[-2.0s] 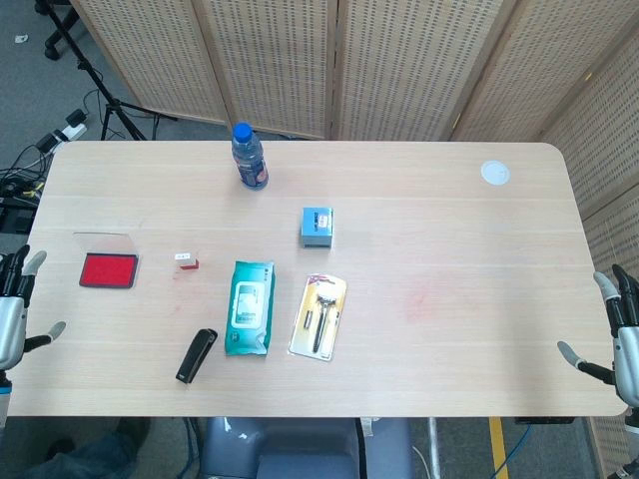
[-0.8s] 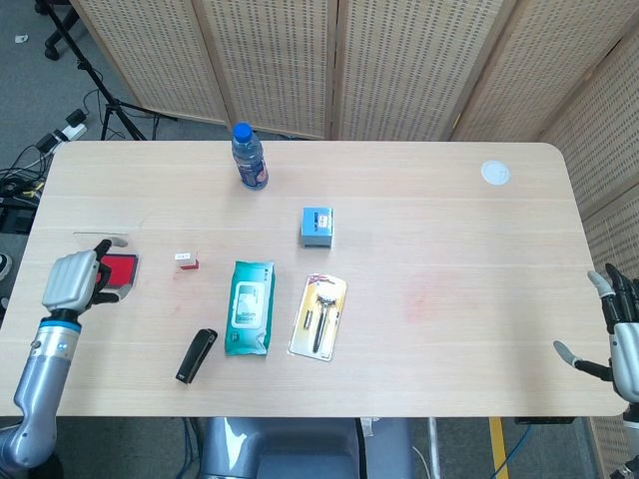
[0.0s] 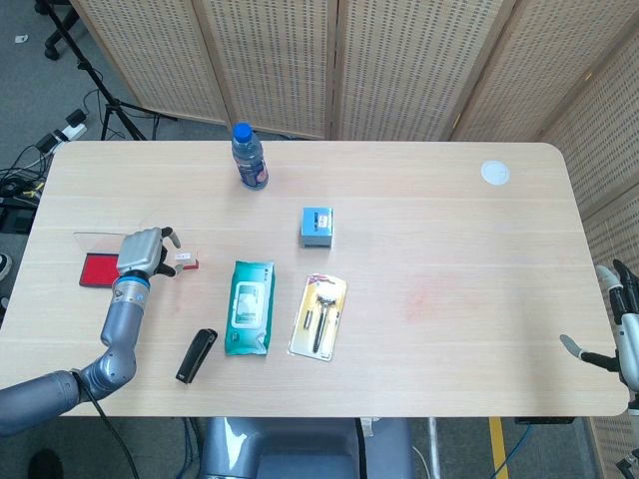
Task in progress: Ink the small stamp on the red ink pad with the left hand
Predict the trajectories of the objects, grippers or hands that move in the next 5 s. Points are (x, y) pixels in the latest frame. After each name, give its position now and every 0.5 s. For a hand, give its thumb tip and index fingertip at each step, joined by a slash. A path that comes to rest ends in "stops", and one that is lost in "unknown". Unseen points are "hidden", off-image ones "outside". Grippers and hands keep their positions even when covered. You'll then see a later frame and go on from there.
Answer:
small white and red stamp: (187, 260) (187, 260) (187, 260) (187, 260) (186, 259) (149, 257) (112, 261) (97, 261) (100, 264) (103, 269) (102, 270)
left robot hand: (182, 265)/(179, 246) (182, 264)/(181, 247) (184, 264)/(183, 250) (185, 262)/(186, 252) (185, 261)/(184, 252) (147, 259)/(147, 248) (108, 262)/(110, 251) (93, 263)/(96, 251) (98, 265)/(99, 254) (101, 269)/(101, 259) (101, 270)/(100, 260)
right robot hand: (561, 335)/(597, 266) (559, 335)/(595, 266) (561, 334)/(597, 265) (562, 334)/(598, 265) (562, 334)/(598, 265) (558, 336)/(592, 268) (551, 338)/(582, 270) stops

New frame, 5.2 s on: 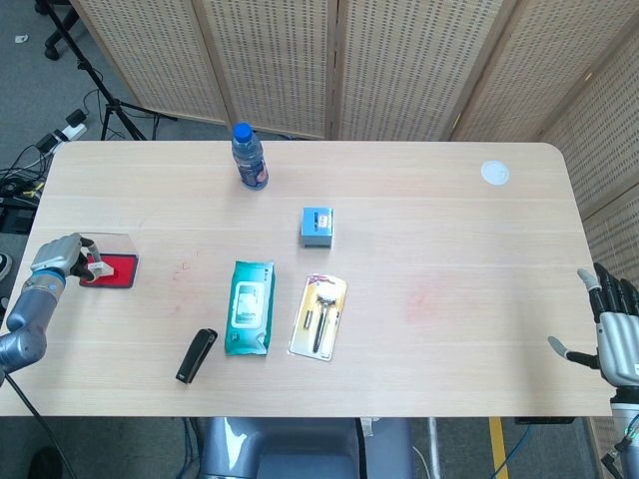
small white and red stamp: (102, 270) (102, 270) (103, 269) (104, 266) (122, 274) (141, 285) (146, 288) stops
left robot hand: (100, 270)/(99, 260) (102, 270)/(101, 260) (102, 270)/(101, 260) (102, 266)/(102, 256) (119, 276)/(120, 265) (137, 287)/(138, 276) (143, 290)/(144, 280) stops

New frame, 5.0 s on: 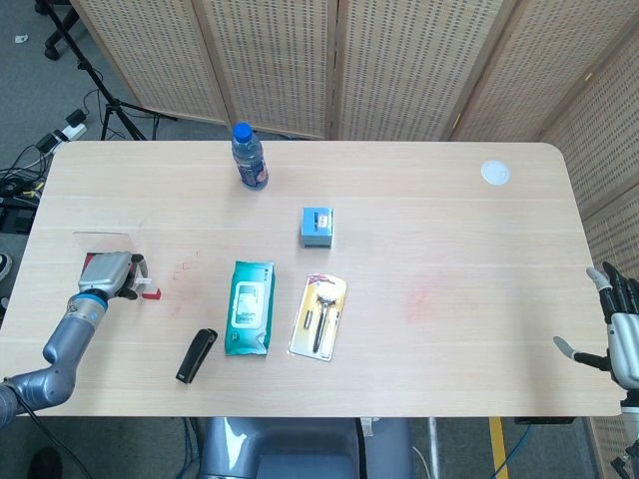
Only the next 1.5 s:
left robot hand: (145, 286)/(146, 276) (146, 287)/(147, 277) (141, 285)/(144, 272) (122, 285)/(118, 216)

